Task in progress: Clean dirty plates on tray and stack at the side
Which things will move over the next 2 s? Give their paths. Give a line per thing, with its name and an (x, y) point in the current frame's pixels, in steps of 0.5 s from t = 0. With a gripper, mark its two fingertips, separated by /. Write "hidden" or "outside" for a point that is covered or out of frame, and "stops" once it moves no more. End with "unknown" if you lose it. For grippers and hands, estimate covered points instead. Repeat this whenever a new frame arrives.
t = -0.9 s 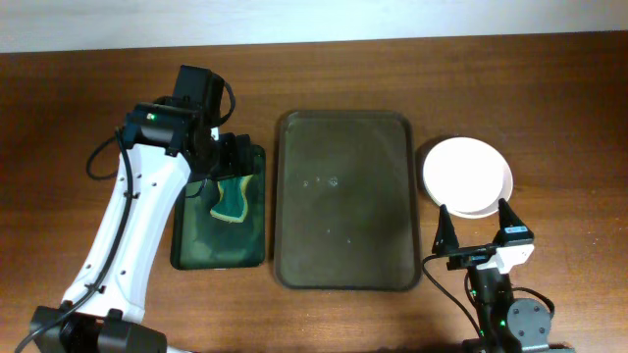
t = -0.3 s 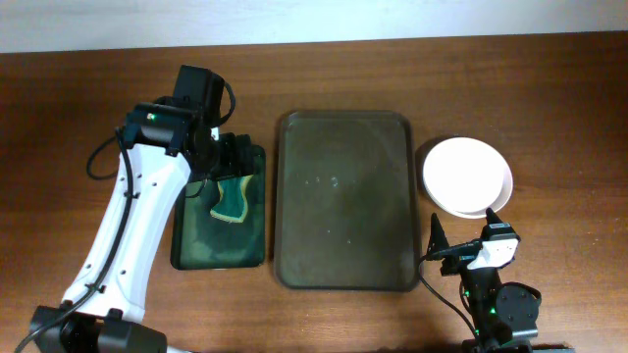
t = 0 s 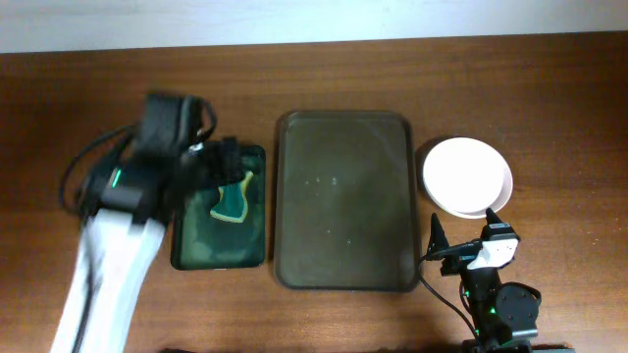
robot's left gripper: (184, 169)/(239, 157) (142, 235)/(191, 217) stops

